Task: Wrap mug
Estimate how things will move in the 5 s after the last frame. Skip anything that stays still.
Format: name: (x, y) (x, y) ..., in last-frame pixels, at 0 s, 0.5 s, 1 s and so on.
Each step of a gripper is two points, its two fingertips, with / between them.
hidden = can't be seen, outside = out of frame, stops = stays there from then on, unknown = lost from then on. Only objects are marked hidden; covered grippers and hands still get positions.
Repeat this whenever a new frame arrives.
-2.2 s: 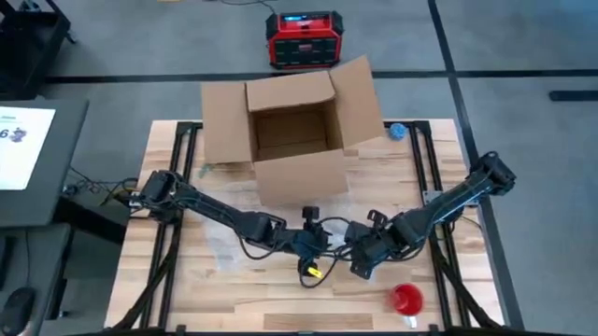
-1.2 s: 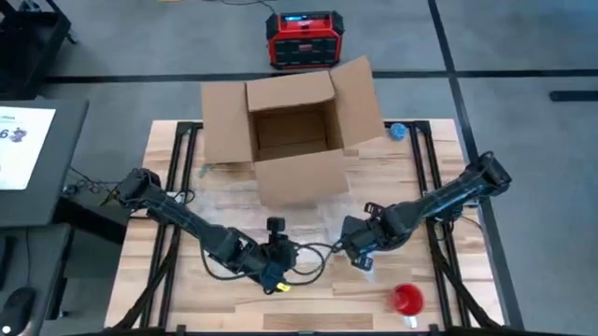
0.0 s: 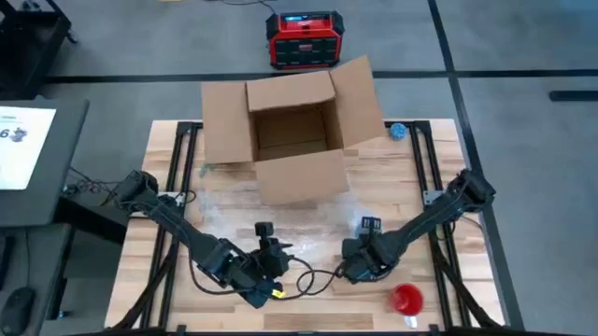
cardboard box: (294, 133) (294, 133) (294, 133) (294, 133) (294, 133) (294, 133) (294, 133) (296, 142) (303, 166) (309, 191) (314, 201)
bubble-wrapped white mug: (358, 244) (374, 254) (376, 264) (379, 260) (384, 248) (379, 257) (375, 266) (372, 253) (358, 215) (343, 195) (349, 196)
bubble wrap sheet: (278, 224) (278, 224) (278, 224) (278, 224) (278, 224) (278, 224) (278, 224) (280, 231) (284, 255) (288, 276) (289, 278)
left gripper: (293, 245)/(294, 257) (296, 248)/(297, 260) (302, 213)/(301, 227) (302, 176)/(301, 192) (297, 152)/(297, 169) (294, 155)/(294, 167) (291, 156)/(292, 165) (291, 162)/(292, 169) (292, 188)/(292, 194) (292, 196)/(291, 206) (297, 177)/(297, 185)
right gripper: (348, 255)/(349, 260) (369, 275)/(369, 279) (375, 283)/(375, 287) (379, 278)/(380, 282) (386, 267)/(387, 271) (381, 278)/(382, 281) (376, 288)/(376, 291) (371, 272)/(372, 275) (353, 229)/(355, 233) (334, 204)/(336, 209) (340, 203)/(342, 207)

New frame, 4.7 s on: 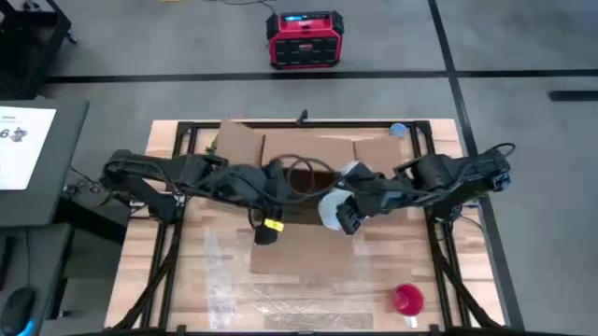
cardboard box: (308, 198) (318, 203) (320, 203) (321, 197) (324, 192) (328, 187) stops
bubble-wrapped white mug: (344, 195) (353, 197) (356, 198) (353, 199) (354, 186) (357, 170) (352, 171) (356, 152) (350, 141) (332, 151) (313, 160)
left gripper: (292, 186)/(290, 199) (301, 171)/(301, 176) (291, 185)/(289, 189) (306, 169)/(305, 174) (319, 161)/(318, 166) (329, 157)/(328, 161) (325, 141)/(323, 145) (311, 132)/(309, 136) (301, 126)/(299, 130) (292, 114)/(290, 119) (284, 103)/(282, 108)
right gripper: (335, 202)/(337, 206) (342, 203)/(344, 208) (345, 203)/(346, 208) (344, 206)/(346, 210) (346, 195)/(347, 200) (348, 181)/(350, 186) (342, 184)/(344, 189) (344, 162)/(346, 167) (338, 149)/(340, 154) (321, 158)/(323, 163) (303, 167)/(305, 173)

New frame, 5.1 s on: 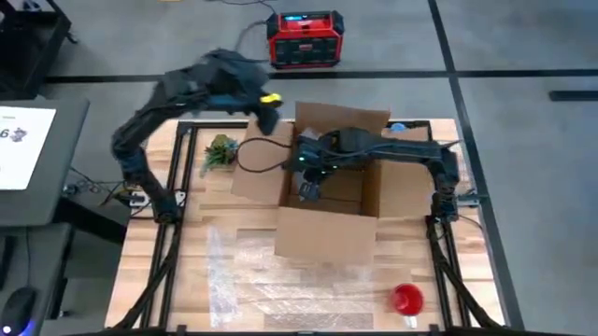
cardboard box: (330, 183) (313, 180) (311, 179) (312, 178) (317, 174) (327, 169) (337, 161) (333, 157) (327, 153) stops
bubble-wrapped white mug: (309, 162) (301, 171) (301, 175) (301, 176) (302, 176) (308, 176) (316, 171) (314, 167) (310, 164) stops
left gripper: (282, 101)/(280, 105) (253, 124)/(252, 128) (249, 140)/(248, 143) (261, 167)/(260, 172) (271, 189)/(270, 193) (280, 198)/(279, 201) (287, 189)/(287, 194) (271, 183)/(270, 187) (249, 178)/(248, 182) (243, 183)/(243, 186) (241, 191)/(241, 194)
right gripper: (300, 169)/(302, 175) (289, 171)/(291, 177) (290, 161)/(292, 177) (323, 119)/(328, 136) (323, 96)/(330, 114) (359, 107)/(365, 128) (362, 129)/(368, 150) (365, 148)/(368, 165) (372, 166)/(370, 178) (364, 194)/(362, 205) (378, 246)/(376, 258)

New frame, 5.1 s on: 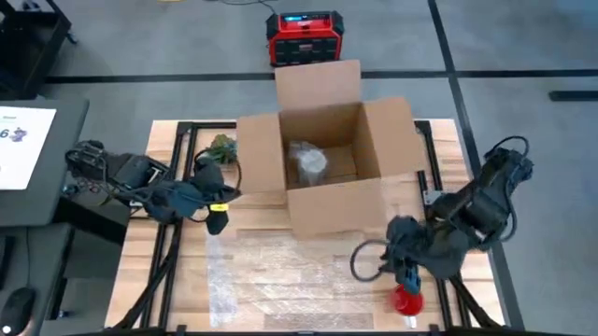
red and white mug: (406, 301) (406, 301) (406, 301) (405, 301) (405, 301) (401, 303) hidden (330, 275) (330, 281) (326, 284) (331, 279)
left gripper: (241, 192)/(240, 196) (227, 214)/(227, 218) (224, 224)/(224, 228) (224, 232)/(224, 235) (224, 239)/(223, 243) (224, 239)/(223, 243) (224, 240)/(223, 244) (223, 240)/(222, 244) (219, 244)/(217, 249) (217, 249)/(217, 259) (218, 250)/(221, 267)
right gripper: (380, 257)/(378, 269) (391, 283)/(392, 299) (393, 290)/(396, 304) (392, 293)/(396, 302) (391, 295)/(397, 301) (381, 298)/(389, 302) (352, 290)/(359, 293) (313, 273)/(321, 275) (313, 278)/(321, 281) (309, 281)/(317, 283) (315, 277)/(322, 279)

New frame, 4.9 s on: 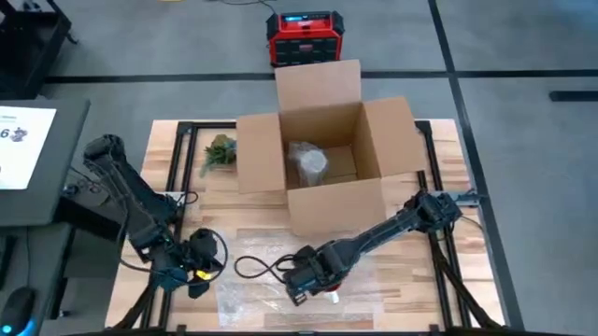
bubble wrap sheet: (298, 276) (318, 272) (327, 271) (330, 271) (323, 270) (315, 270) (315, 270) (319, 270) (325, 270) (325, 275) (321, 275)
red and white mug: (329, 280) (349, 274) (343, 269) (327, 264) (327, 265) (328, 266) (329, 265) (332, 265) (336, 265) (335, 274) (329, 272)
left gripper: (220, 252)/(222, 269) (208, 235)/(210, 253) (225, 230)/(229, 247) (252, 230)/(260, 245) (237, 225)/(244, 239) (223, 220)/(229, 233) (221, 225)/(227, 239) (226, 235)/(231, 249) (241, 242)/(240, 258) (239, 219)/(241, 236) (237, 210)/(241, 224)
right gripper: (312, 277)/(320, 280) (331, 272)/(339, 275) (326, 267)/(333, 270) (309, 262)/(317, 265) (310, 263)/(317, 265) (310, 263)/(318, 266) (312, 263)/(319, 266) (314, 262)/(321, 265) (318, 263)/(325, 266) (317, 271)/(325, 274) (311, 269)/(319, 272)

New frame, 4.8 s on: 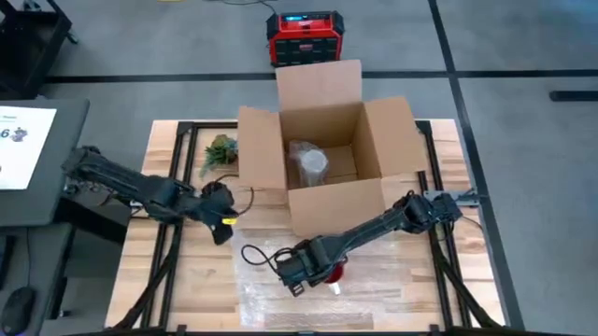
cardboard box: (326, 152) (326, 152) (326, 152) (326, 152) (326, 152) (326, 152) (326, 152) (327, 150) (328, 149) (335, 136) (342, 121)
bubble-wrapped white mug: (309, 163) (309, 163) (309, 163) (309, 163) (309, 163) (309, 163) (309, 163) (309, 163) (309, 162) (314, 149) (319, 136)
bubble wrap sheet: (320, 275) (321, 275) (318, 273) (312, 269) (308, 268) stops
red and white mug: (329, 273) (329, 271) (328, 271) (321, 273) (313, 274) (301, 275) stops
left gripper: (235, 203)/(239, 216) (240, 219)/(243, 233) (246, 213)/(249, 226) (244, 206)/(245, 211) (238, 220)/(238, 222) stops
right gripper: (311, 270)/(319, 273) (311, 269)/(319, 271) (310, 269)/(317, 272) (303, 270)/(311, 273) (296, 271)/(303, 274) (285, 269)/(296, 273) (292, 256)/(293, 272) (288, 230)/(296, 243) (285, 203)/(298, 214) (285, 182)/(303, 187) (291, 167)/(308, 171)

